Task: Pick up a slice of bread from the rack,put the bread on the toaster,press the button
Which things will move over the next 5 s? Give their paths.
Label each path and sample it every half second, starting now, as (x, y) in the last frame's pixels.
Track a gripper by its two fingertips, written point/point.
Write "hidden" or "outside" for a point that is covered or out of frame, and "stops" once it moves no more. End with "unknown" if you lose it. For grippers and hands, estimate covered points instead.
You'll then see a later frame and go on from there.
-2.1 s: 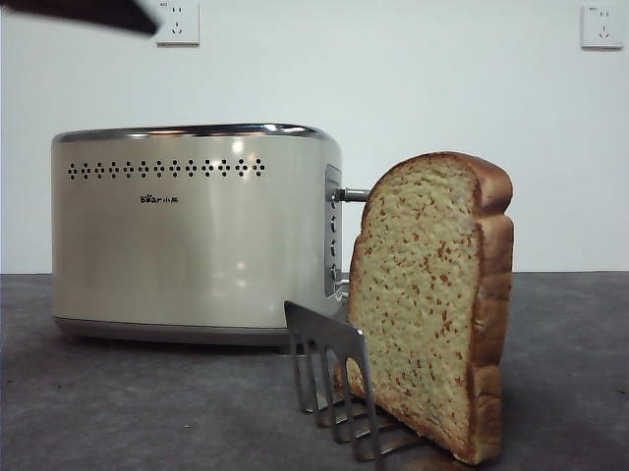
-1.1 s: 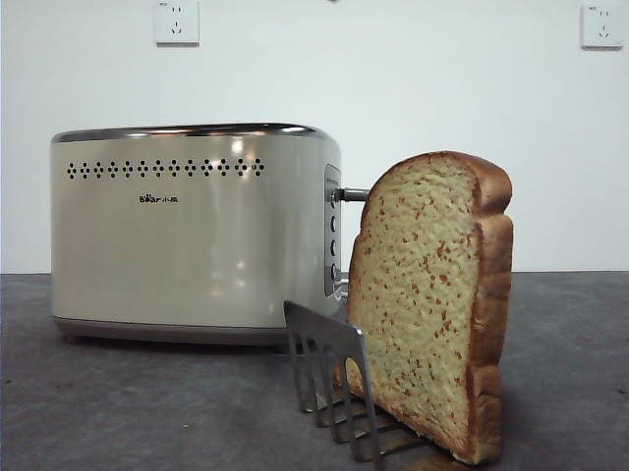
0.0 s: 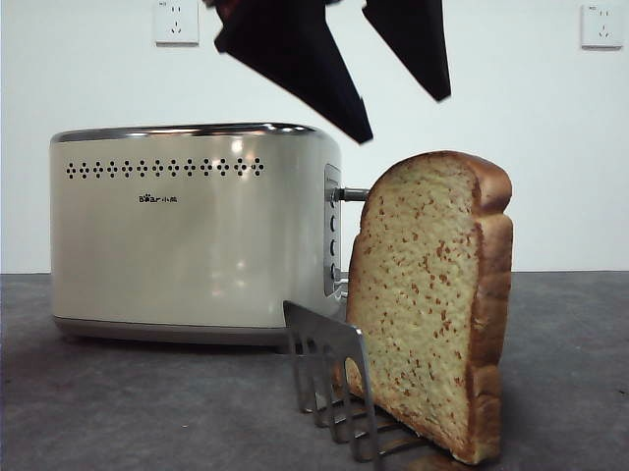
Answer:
slice of bread: (429, 302) (429, 302) (423, 300) (414, 294) (385, 222) (272, 34) (184, 19) (182, 64) (198, 125) (198, 143) (190, 149)
left gripper: (366, 139)/(443, 96) (376, 211)/(455, 174) (373, 227)/(439, 193) (372, 223)/(414, 194) (374, 206)/(390, 191) outside outside outside (195, 93)/(200, 89) (196, 109)/(207, 106) outside

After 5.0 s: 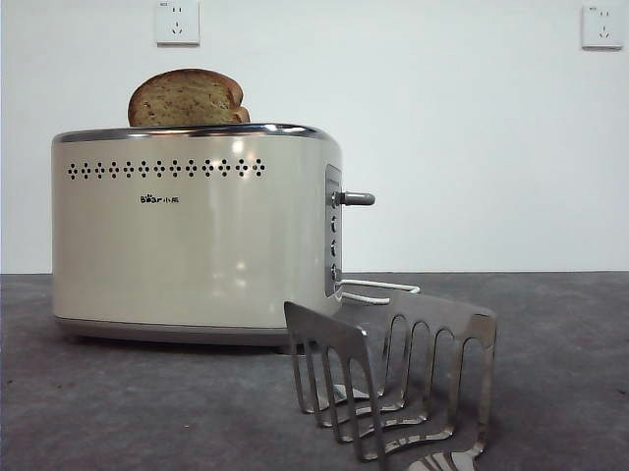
slice of bread: (190, 149) (190, 149) (190, 149) (190, 153) (190, 174) (191, 198) (191, 202) (191, 202) (191, 202) (191, 200) (190, 179)
grey toaster lever: (357, 198) (357, 198) (357, 198) (357, 202) (357, 226) (357, 252) (357, 257) (357, 258) (357, 259) (357, 248) (357, 224)
right gripper: outside (488, 62)/(489, 67) (393, 116)/(395, 121) (362, 168)/(365, 173) (359, 214)/(362, 219) (358, 241)/(361, 245) (355, 246)/(359, 251) (358, 248)/(361, 252) (358, 249)/(361, 253) (367, 241)/(370, 245) outside

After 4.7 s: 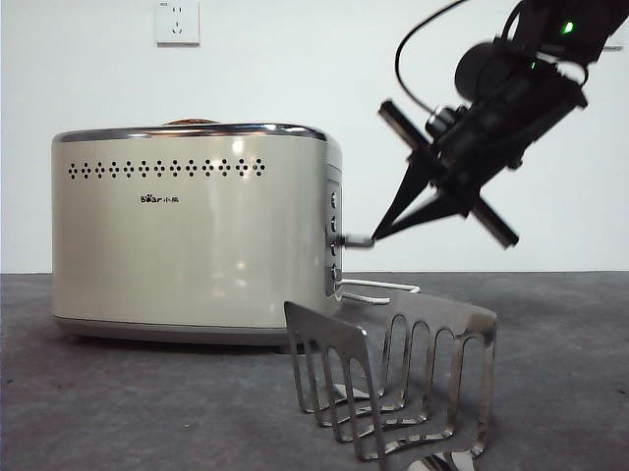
slice of bread: (191, 198) (189, 166) (189, 146) stops
grey toaster lever: (357, 241) (357, 213) (357, 195) stops

